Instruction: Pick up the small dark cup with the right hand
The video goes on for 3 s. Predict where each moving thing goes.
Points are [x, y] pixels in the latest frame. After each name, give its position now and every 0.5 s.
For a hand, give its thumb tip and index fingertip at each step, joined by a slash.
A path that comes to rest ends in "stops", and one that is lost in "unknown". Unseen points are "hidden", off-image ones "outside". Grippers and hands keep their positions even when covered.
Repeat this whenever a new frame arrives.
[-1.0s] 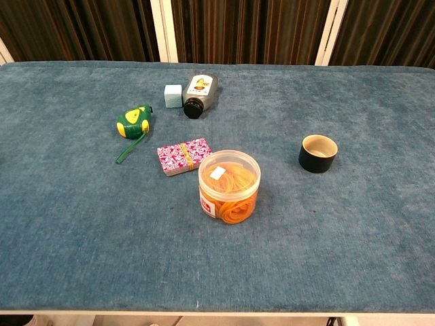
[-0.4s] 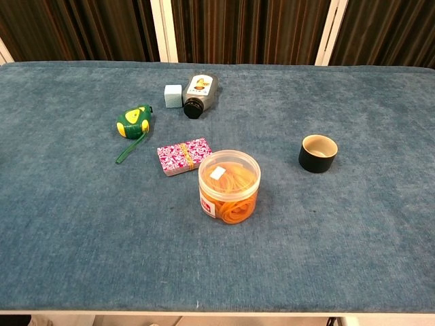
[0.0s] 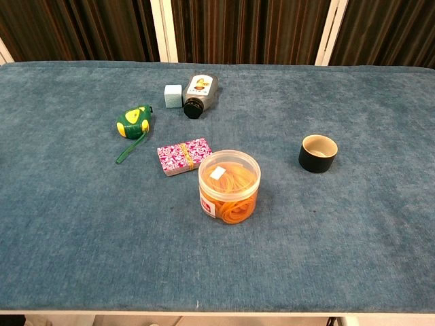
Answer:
small dark cup with cream interior: [317, 153] [317, 153] [317, 153] [317, 154] [317, 156] [320, 153] [330, 64]
five-fingered robot hand: outside [392, 175]/[355, 106] [332, 175]/[305, 126] [317, 174]/[295, 135] [311, 177]/[295, 145] [309, 171]/[301, 146] [315, 84]/[311, 55]

